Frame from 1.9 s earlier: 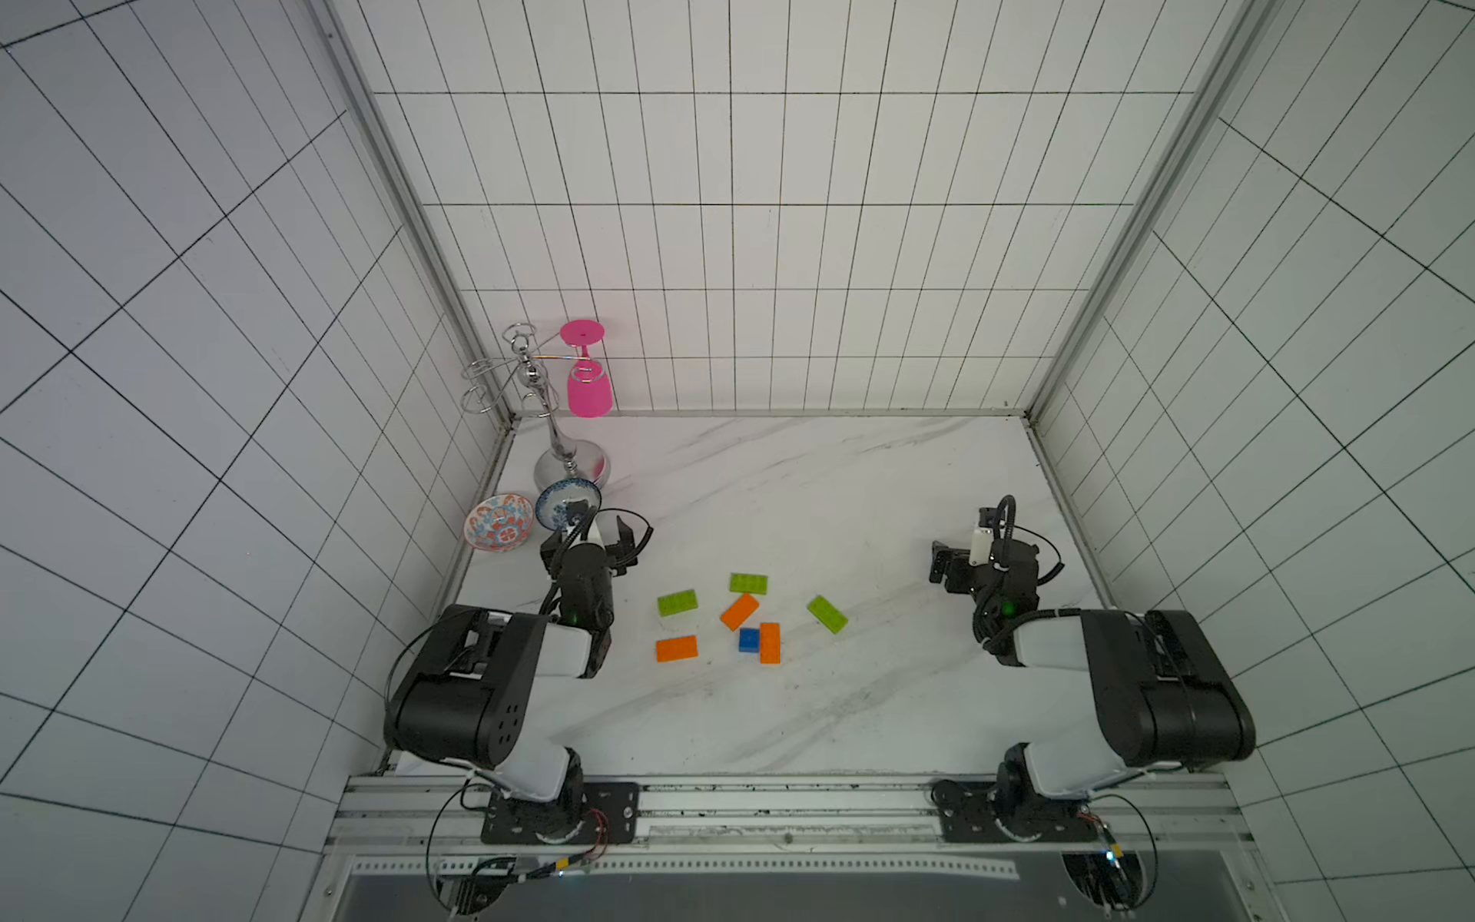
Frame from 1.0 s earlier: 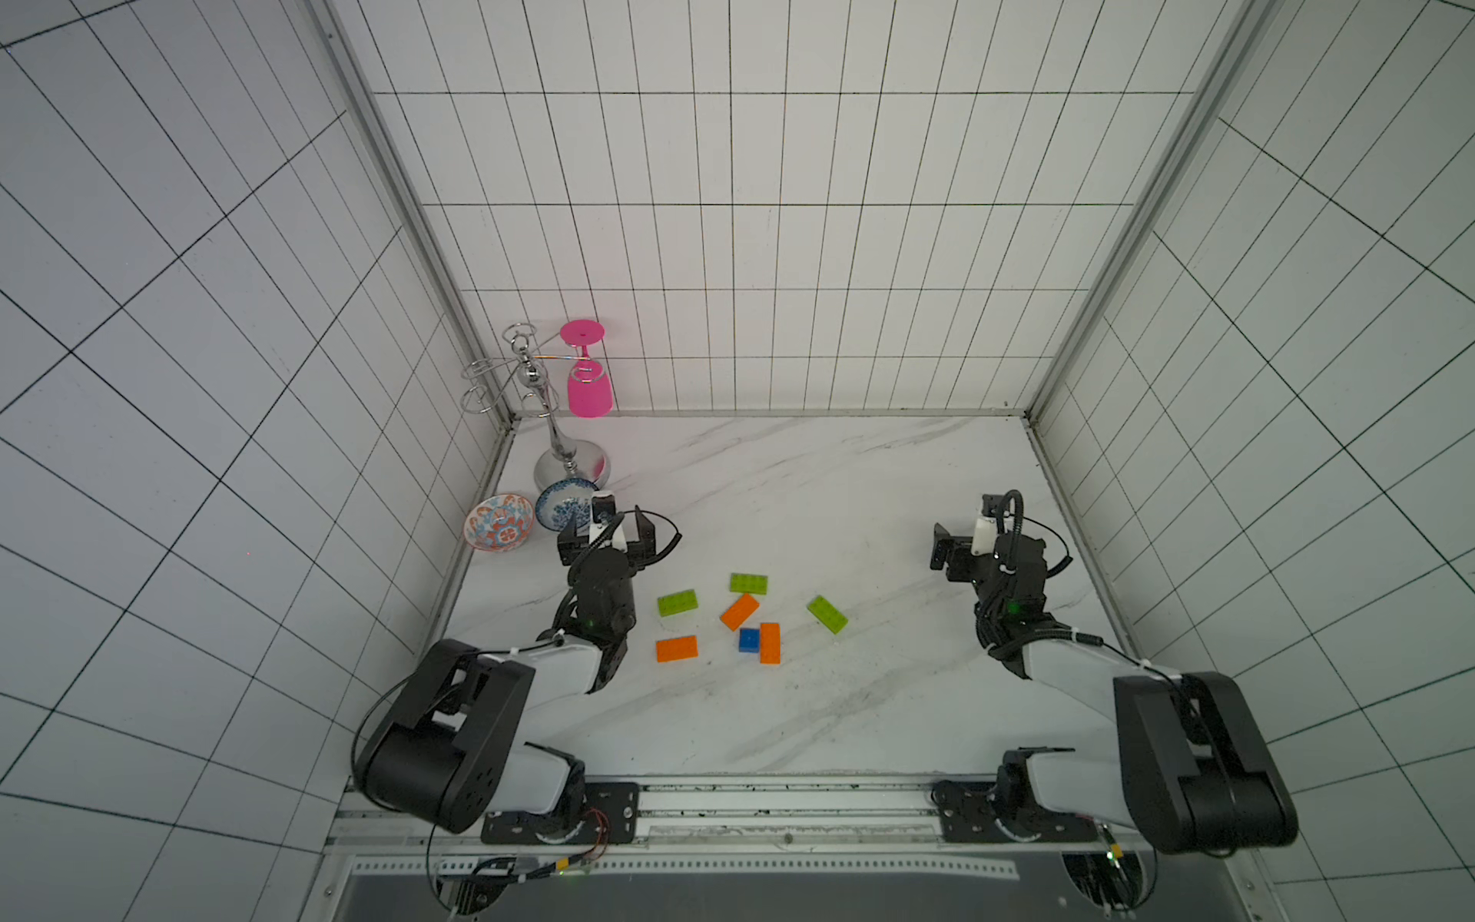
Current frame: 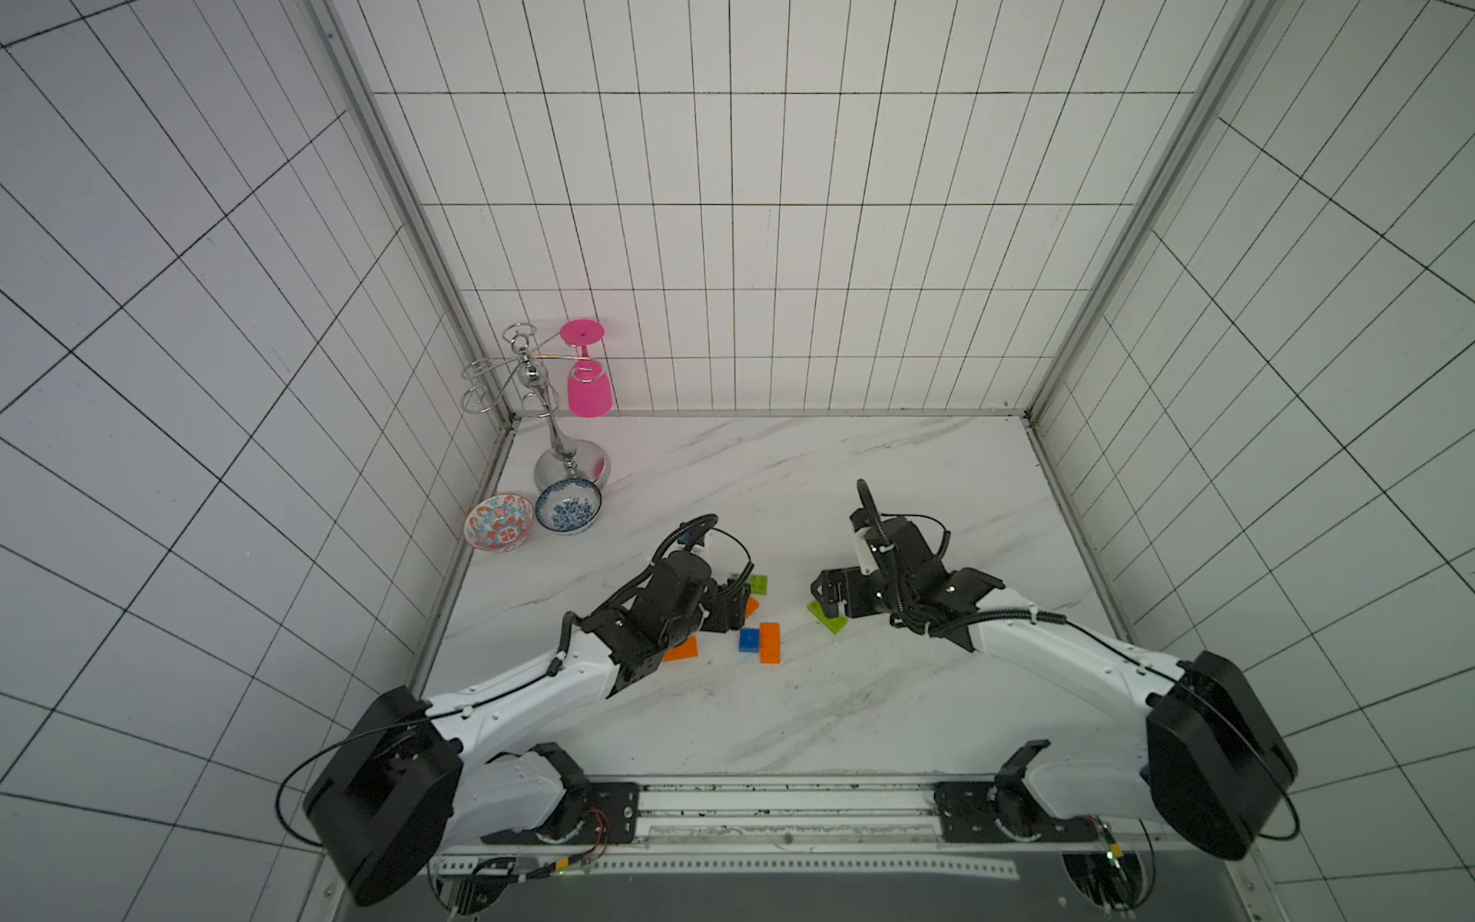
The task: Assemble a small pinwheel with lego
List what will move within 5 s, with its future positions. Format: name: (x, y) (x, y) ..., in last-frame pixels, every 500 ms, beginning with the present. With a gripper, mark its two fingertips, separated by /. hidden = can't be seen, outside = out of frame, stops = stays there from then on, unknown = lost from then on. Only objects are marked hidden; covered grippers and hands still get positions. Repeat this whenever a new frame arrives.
robot's left gripper: (703, 585)/(747, 587) (687, 603)/(719, 599) (701, 604)/(732, 605) (704, 605)/(735, 606) (699, 602)/(730, 603) (690, 594)/(726, 592) (655, 569)/(689, 558) (635, 579)/(668, 564) (636, 579)/(669, 564) (679, 590)/(714, 586) (690, 593)/(724, 590)
robot's right gripper: (814, 587)/(863, 581) (799, 615)/(830, 609) (825, 606)/(858, 598) (817, 617)/(846, 603) (814, 623)/(831, 613) (800, 631)/(833, 610) (730, 581)/(767, 551) (728, 597)/(758, 564) (736, 587)/(756, 566) (776, 577)/(795, 565) (782, 587)/(801, 577)

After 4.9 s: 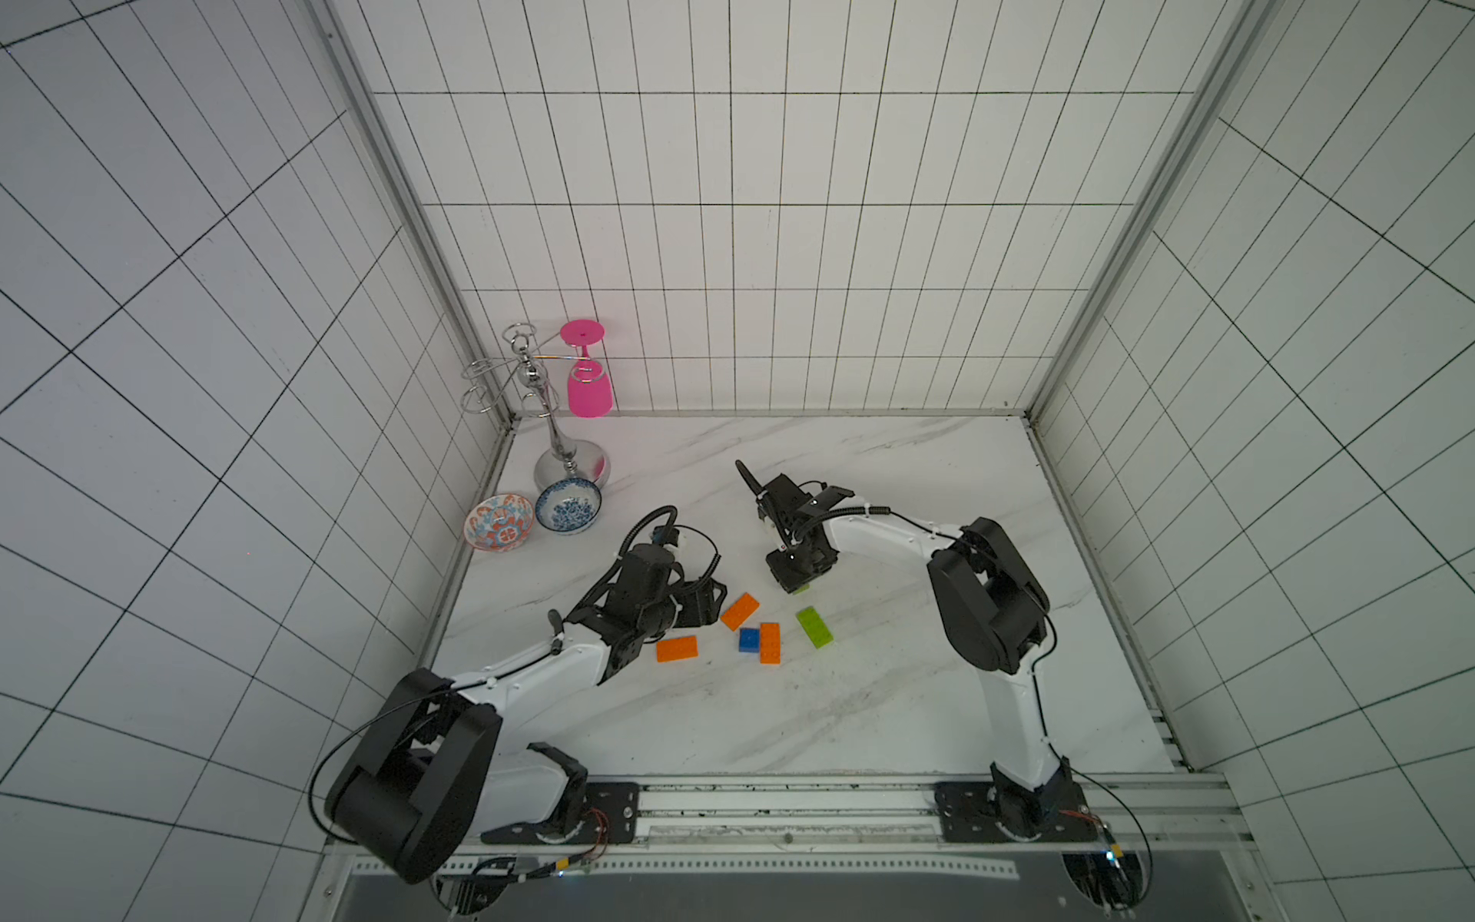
robot's left gripper: (690, 593)/(724, 590) (690, 593)/(725, 590) (690, 591)/(724, 589) (690, 591)/(724, 589) (690, 591)/(724, 589) (673, 579)/(713, 577) (684, 630)/(720, 631) stops
robot's right gripper: (781, 585)/(800, 575) (786, 593)/(801, 585) (787, 602)/(801, 594) (789, 609)/(803, 601) (789, 610)/(806, 599) (786, 599)/(815, 585) (769, 628)/(791, 624) (764, 642)/(788, 638) stops

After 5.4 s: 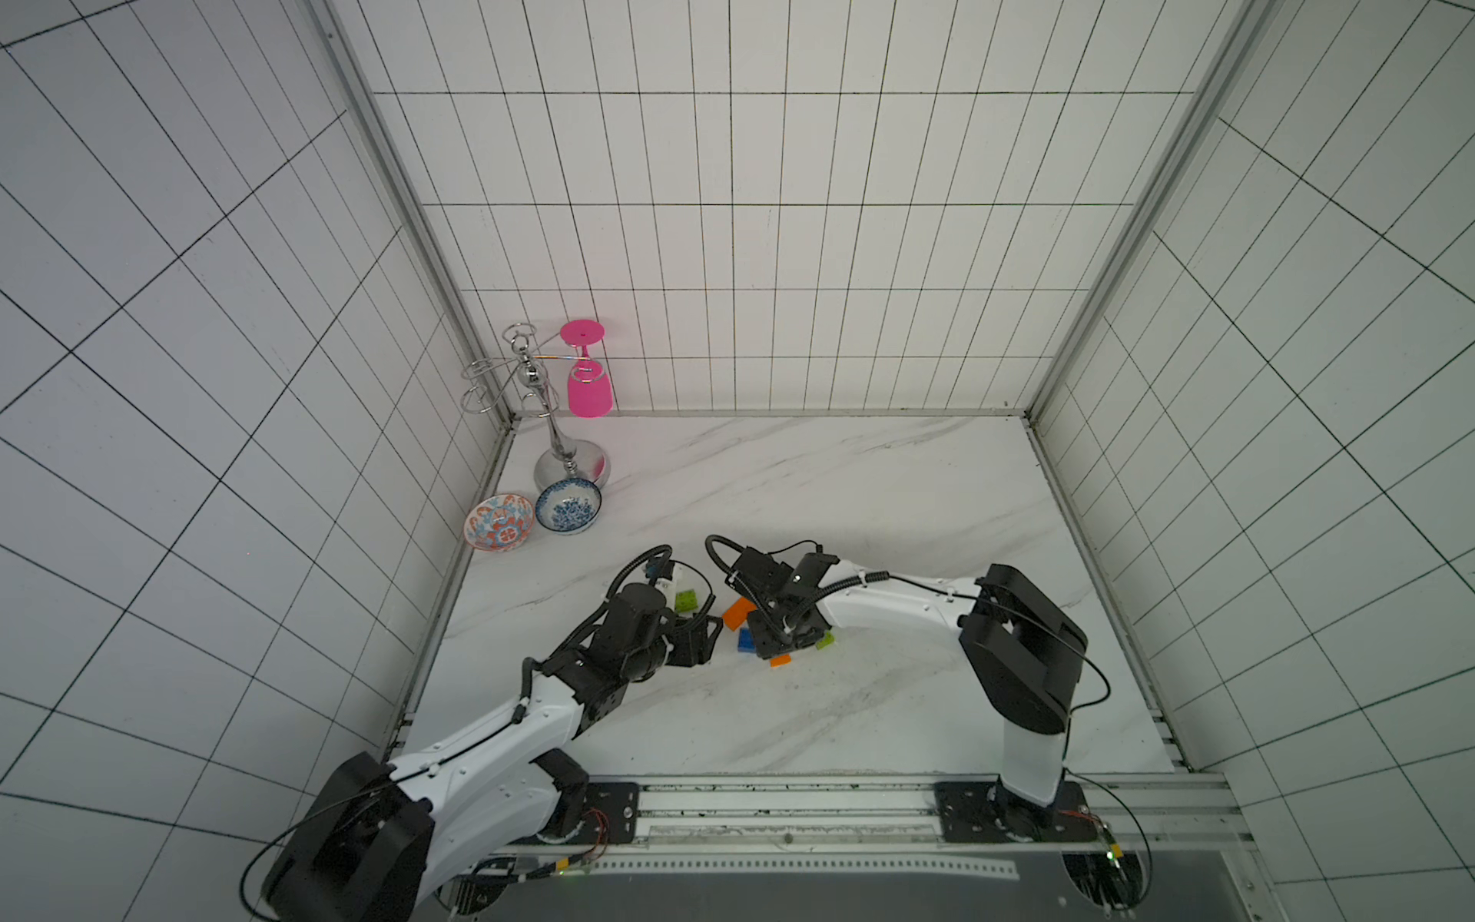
robot's right gripper: (765, 643)/(786, 638) (768, 644)/(786, 639) (768, 644)/(782, 639) (775, 624)/(788, 618) (788, 623)/(804, 614) (773, 622)/(788, 614) stops

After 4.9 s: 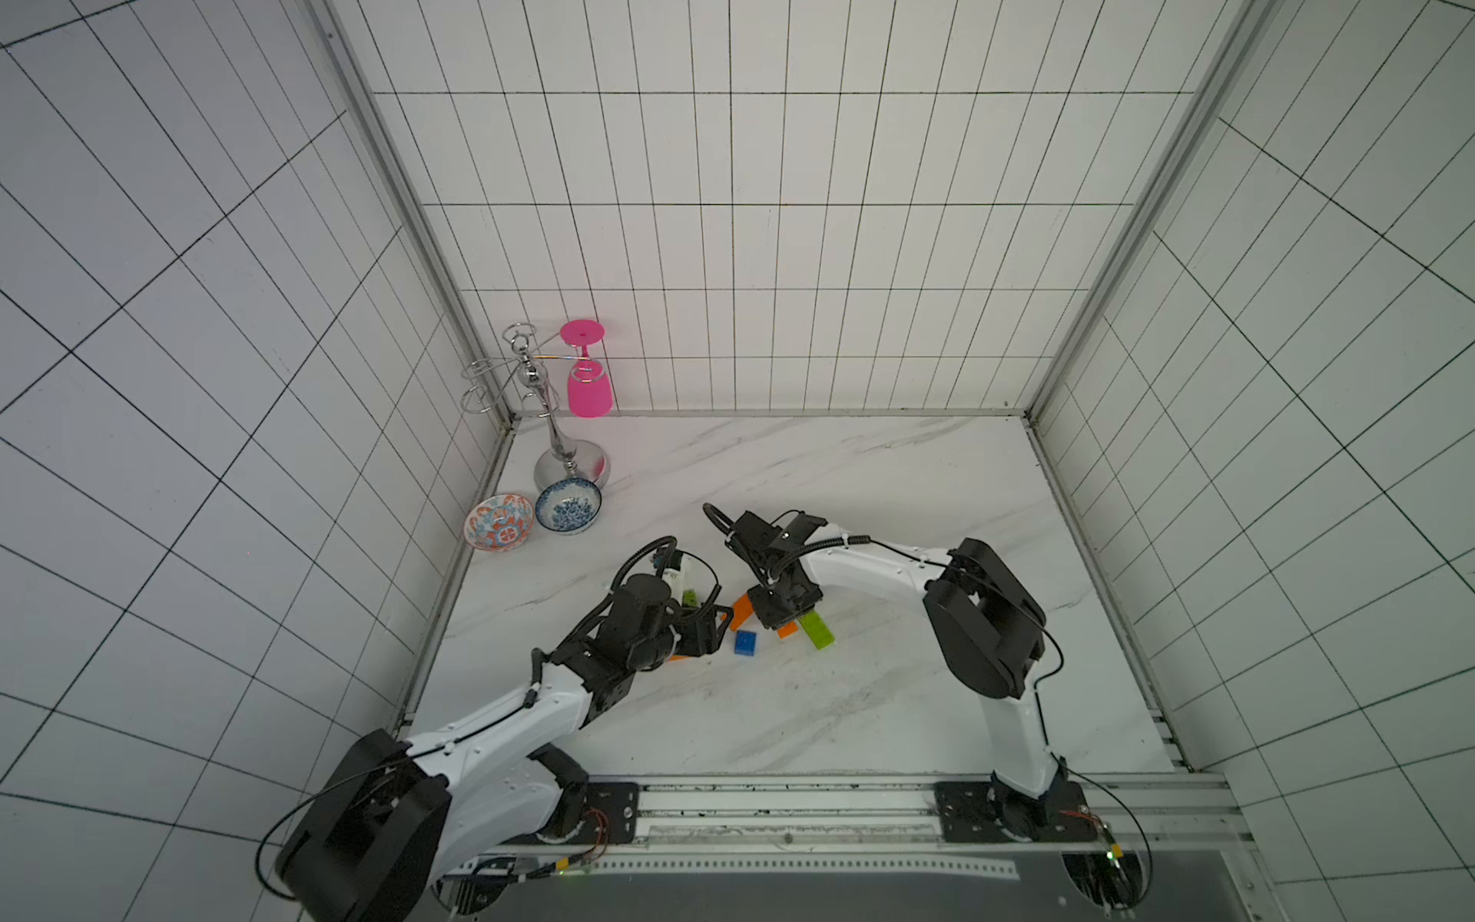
orange lego brick: (781, 620) (784, 614) (799, 596) (815, 597) (816, 604) (816, 606) (816, 606) (817, 606) (819, 606) (821, 609) (825, 618)
robot's left gripper: (698, 611)/(731, 613) (678, 605)/(712, 604) (709, 620)/(742, 624) (729, 615)/(761, 621) stops
robot's right gripper: (773, 619)/(788, 611) (768, 622)/(782, 615) (788, 597)/(803, 590) (803, 601)/(816, 593) (807, 606)/(820, 599) (807, 606)/(820, 599) (807, 608)/(820, 600) (809, 611)/(821, 603) (813, 612)/(826, 604) (812, 614)/(825, 606) (816, 624)/(842, 609)

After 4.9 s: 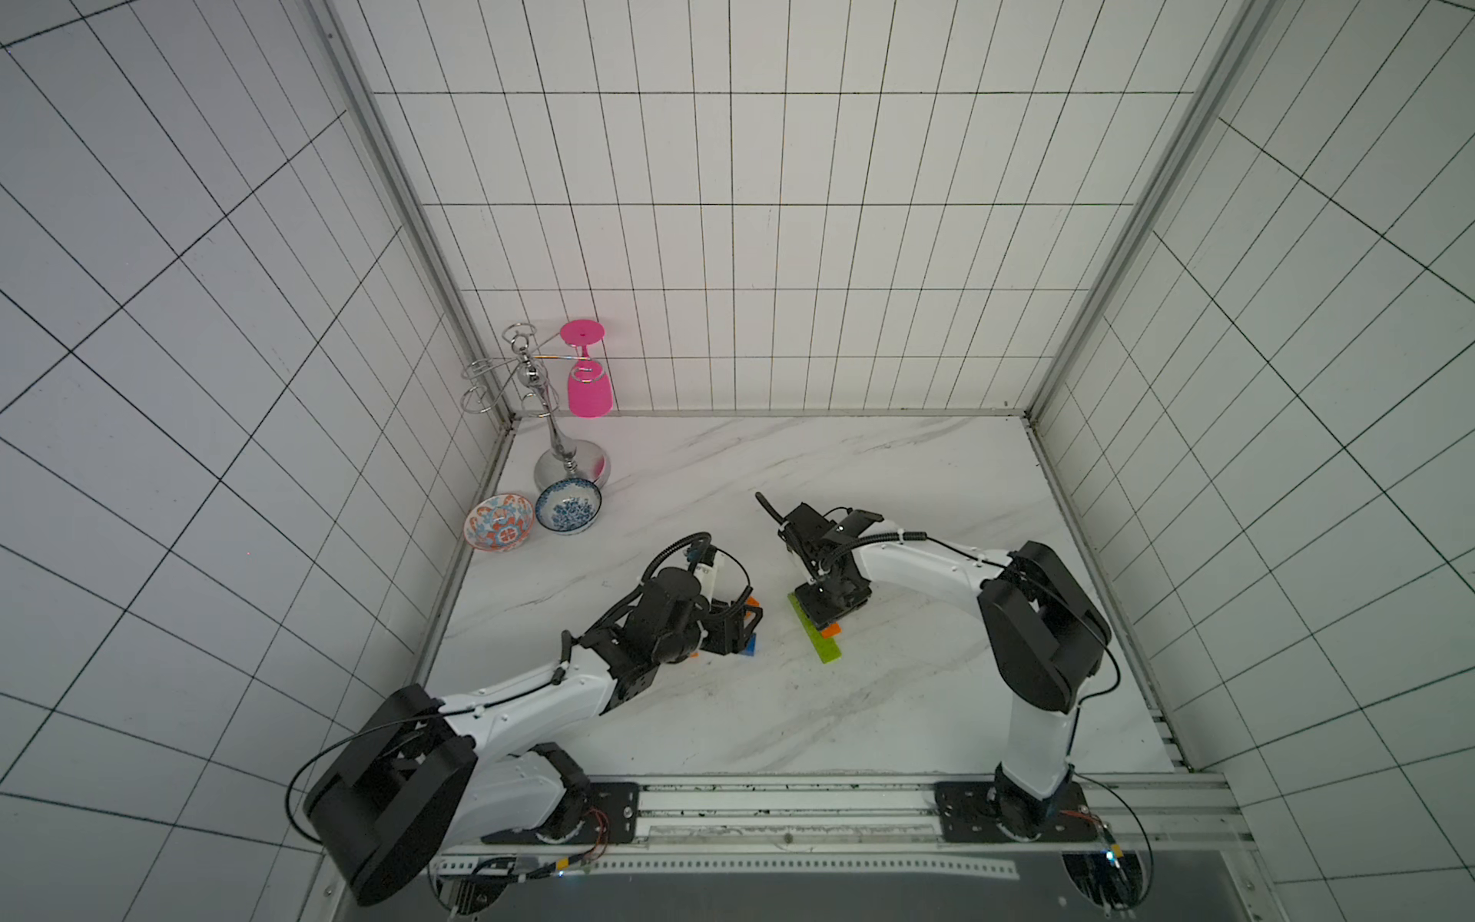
robot's left gripper: (727, 606)/(760, 613) (711, 596)/(744, 600) (658, 599)/(682, 592) (658, 603)/(681, 595) (657, 606)/(681, 599) (657, 607)/(680, 600) (655, 608)/(678, 600) (654, 607)/(678, 600) (676, 609)/(702, 606) (742, 613)/(770, 617) (744, 612)/(771, 615)
robot's right gripper: (815, 621)/(837, 609) (811, 609)/(836, 595) (736, 621)/(747, 611) (726, 624)/(735, 616) (726, 628)/(735, 621) (731, 628)/(737, 622) (732, 626)/(735, 623) (729, 623)/(732, 619) (753, 578)/(757, 576) (804, 586)/(809, 583) (807, 594)/(811, 592)

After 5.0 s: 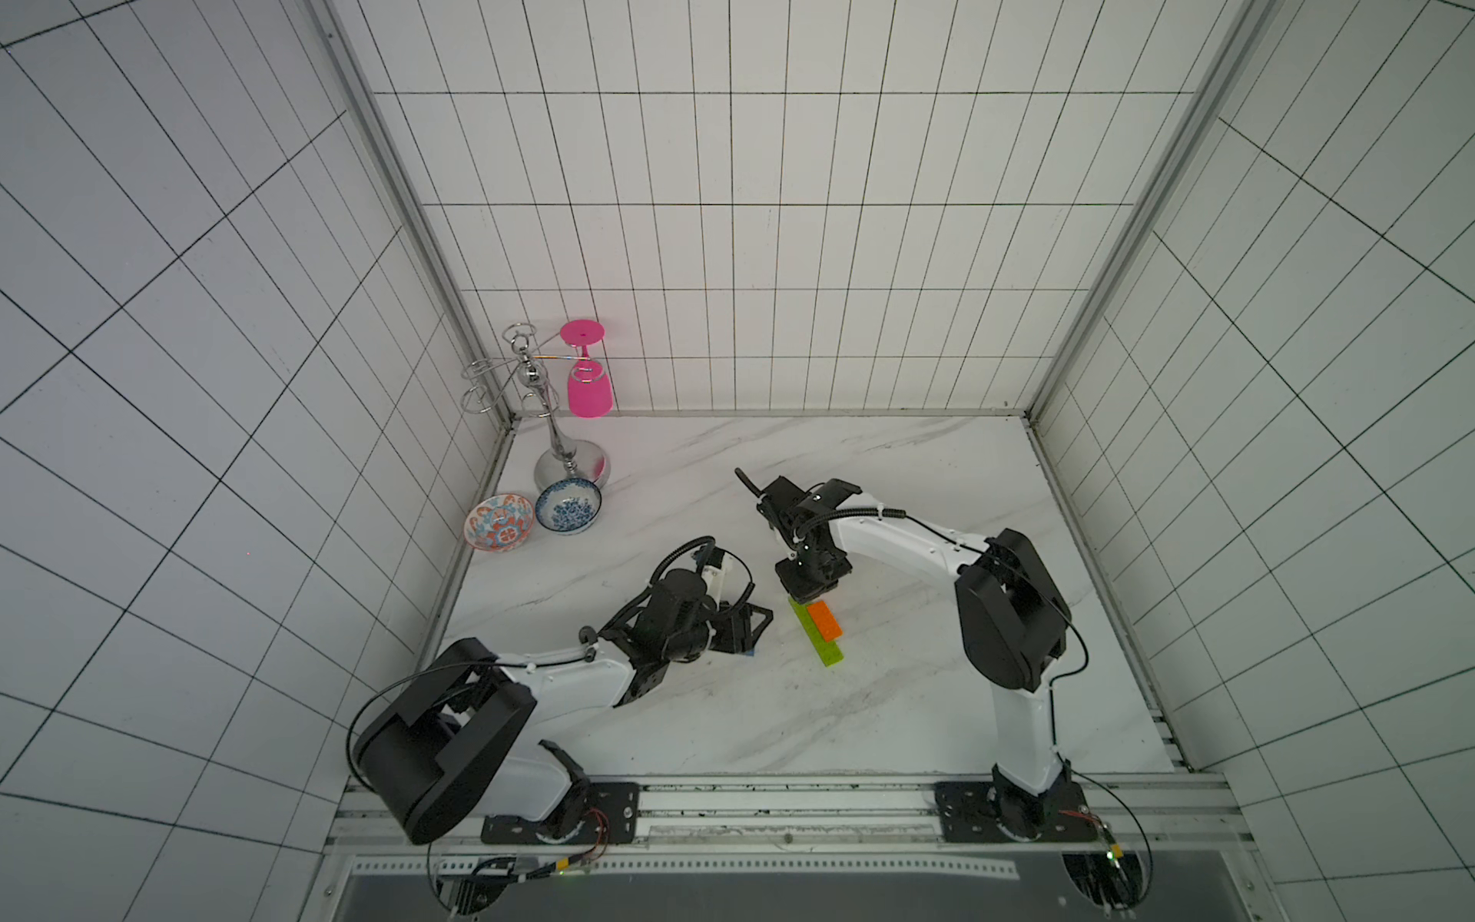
robot's left gripper: (744, 613)/(771, 615) (744, 613)/(771, 616) (744, 613)/(771, 616) (743, 613)/(771, 615) (739, 599)/(768, 603) (718, 592)/(748, 593) (632, 612)/(660, 603) (605, 624)/(627, 605) stops
robot's right gripper: (807, 594)/(811, 592) (807, 599)/(811, 597) (808, 604)/(813, 601) (807, 606)/(811, 604) (803, 607)/(816, 600) (798, 591)/(814, 582) (729, 623)/(736, 615) (684, 662)/(687, 652) (681, 665)/(684, 654) (677, 650)/(680, 640) (685, 644)/(688, 635)

